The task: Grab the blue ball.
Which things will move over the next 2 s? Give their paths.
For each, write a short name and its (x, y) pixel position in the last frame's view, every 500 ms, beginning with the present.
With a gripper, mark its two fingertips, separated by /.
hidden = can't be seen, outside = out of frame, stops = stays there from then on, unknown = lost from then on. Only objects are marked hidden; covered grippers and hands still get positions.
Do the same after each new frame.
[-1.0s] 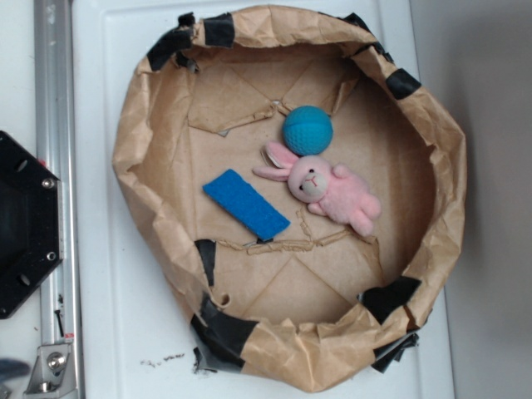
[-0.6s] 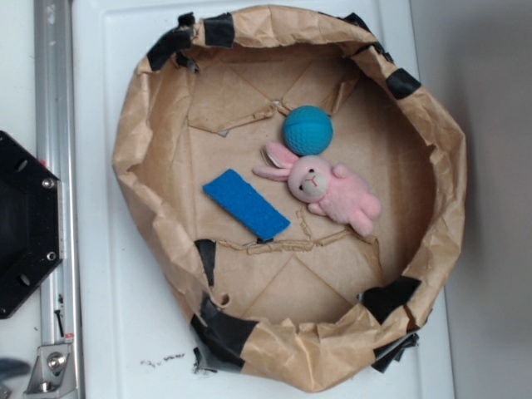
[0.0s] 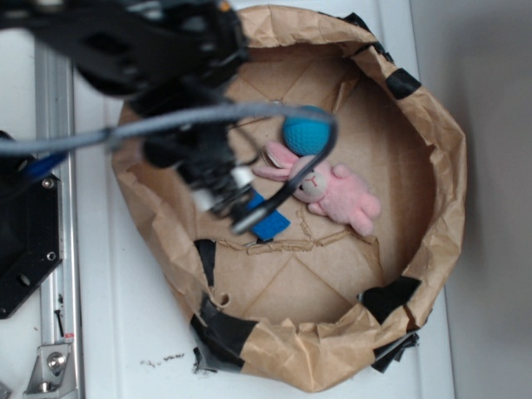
blue ball: (308, 131) (308, 131) (309, 132) (323, 131) (338, 158)
black robot gripper: (138, 150)/(209, 198) (218, 121)/(301, 181) (271, 103)/(341, 168) (305, 108)/(342, 156) (324, 131)/(351, 188)

